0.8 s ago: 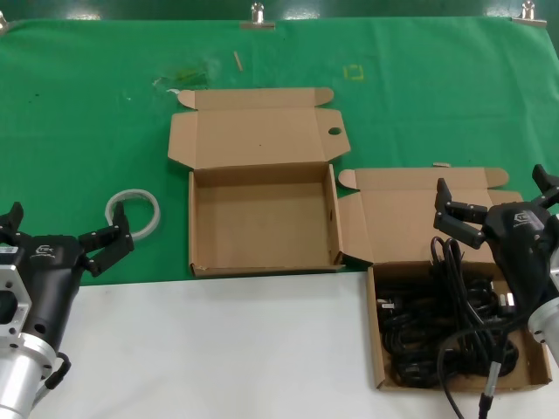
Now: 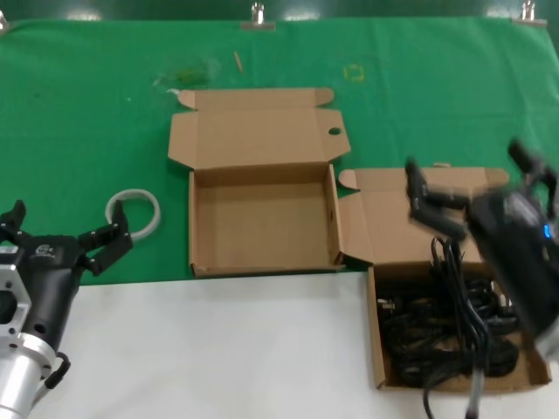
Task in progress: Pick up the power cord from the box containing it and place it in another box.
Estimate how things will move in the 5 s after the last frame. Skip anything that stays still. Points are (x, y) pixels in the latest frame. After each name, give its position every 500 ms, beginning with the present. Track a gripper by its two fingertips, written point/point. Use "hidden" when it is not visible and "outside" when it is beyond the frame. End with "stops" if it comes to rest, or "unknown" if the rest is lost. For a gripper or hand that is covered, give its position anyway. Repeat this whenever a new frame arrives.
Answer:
bundled black power cord: (461, 303) (461, 303) (461, 303) (461, 303) (458, 302) (468, 260) (346, 183) (287, 189) (288, 215) (291, 221) (291, 221)
robot's left gripper: (22, 209)/(117, 209) (36, 205)/(107, 205) (60, 199)/(87, 199) (68, 197)/(81, 197) (72, 196)/(77, 196) (72, 196)/(77, 196) (72, 196)/(77, 196) (72, 196)/(77, 196) (72, 196)/(78, 196) (72, 196)/(78, 196) (63, 197)/(86, 197)
robot's right gripper: (414, 164)/(512, 149) (446, 318)/(535, 315) (439, 319)/(512, 314) (443, 319)/(499, 314) (456, 316)/(474, 313) (473, 277)/(486, 275) (356, 179)/(367, 175) (282, 197)/(292, 190) (288, 202)/(305, 189) (294, 90)/(354, 61) (310, 97)/(387, 66)

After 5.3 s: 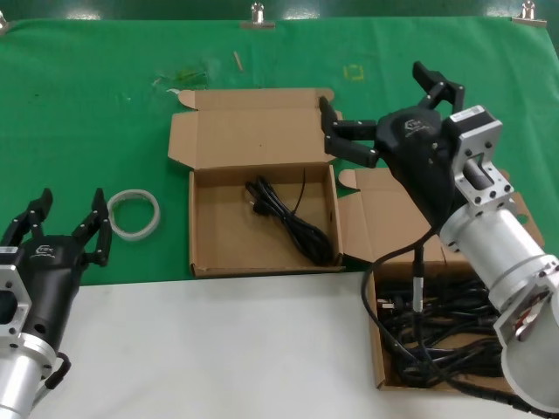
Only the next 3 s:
robot's left gripper: (53, 198)/(95, 198) (39, 202)/(106, 202) (23, 208)/(117, 207) stops
robot's right gripper: (324, 103)/(411, 73) (357, 116)/(447, 94) (395, 140)/(486, 124) (436, 174)/(527, 165) (445, 183)/(536, 175) stops

